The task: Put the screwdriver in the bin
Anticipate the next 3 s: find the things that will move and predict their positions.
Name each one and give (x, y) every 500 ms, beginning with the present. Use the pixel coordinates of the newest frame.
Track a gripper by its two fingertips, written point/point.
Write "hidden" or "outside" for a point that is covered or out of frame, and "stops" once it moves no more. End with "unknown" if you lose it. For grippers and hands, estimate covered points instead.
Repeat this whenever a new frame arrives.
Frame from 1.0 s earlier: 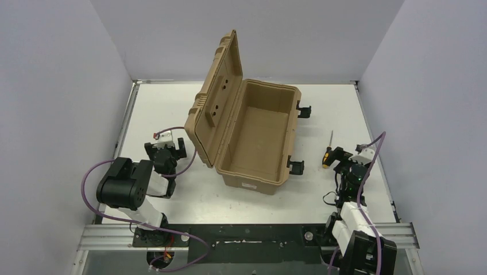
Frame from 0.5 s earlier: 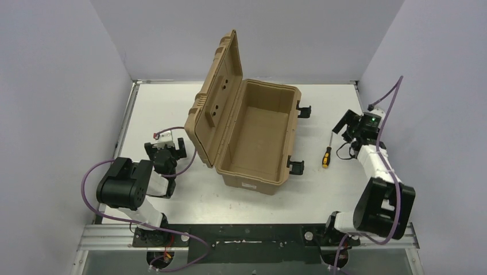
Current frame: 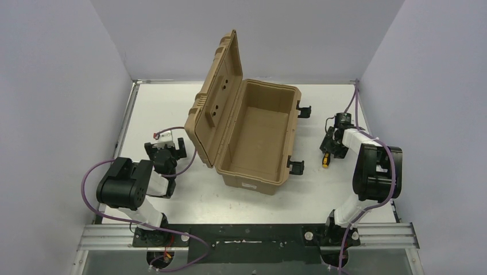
screwdriver with yellow and black handle: (328, 150) (331, 122) (262, 98) (256, 139) (257, 141) stops
right gripper: (322, 150)/(336, 155) (328, 123)/(334, 126) (259, 105)/(266, 106) (252, 140)/(261, 140) (250, 143)/(267, 143) (257, 130)/(278, 133) (305, 128)/(320, 134)

